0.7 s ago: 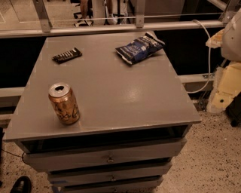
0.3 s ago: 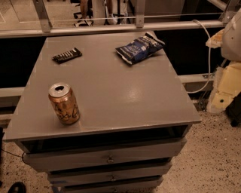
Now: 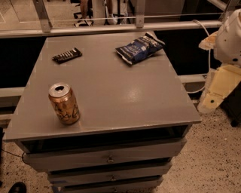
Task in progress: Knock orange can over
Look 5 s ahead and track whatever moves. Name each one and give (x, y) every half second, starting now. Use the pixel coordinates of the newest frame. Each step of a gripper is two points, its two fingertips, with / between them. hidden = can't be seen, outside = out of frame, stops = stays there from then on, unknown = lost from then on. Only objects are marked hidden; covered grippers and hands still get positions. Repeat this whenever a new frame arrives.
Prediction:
orange soda can: (64, 104) (64, 104) (64, 104) (64, 104) (64, 104) (64, 104) (64, 102) (64, 99) (64, 95) (71, 88) (90, 76)
robot gripper: (203, 110)/(200, 46) (157, 111)/(161, 57) (140, 110)/(146, 59) (135, 110)/(141, 59) (112, 118)/(120, 68) (86, 119)/(96, 74) (72, 116)/(82, 78) (65, 111)/(74, 82) (58, 106)/(66, 86) (66, 99)/(73, 80) (87, 87)/(90, 70)

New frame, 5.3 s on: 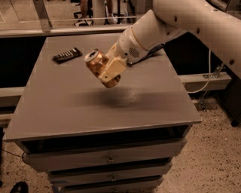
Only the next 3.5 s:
orange soda can: (102, 68) (105, 76) (108, 83) (109, 88) (108, 86) (108, 84) stops
robot gripper: (101, 80)/(102, 63) (105, 86)/(105, 70) (110, 93)/(109, 76) (114, 99)/(112, 79) (117, 101)/(113, 74) (120, 104)/(114, 70) (130, 103)/(126, 63) (144, 99)/(144, 55)

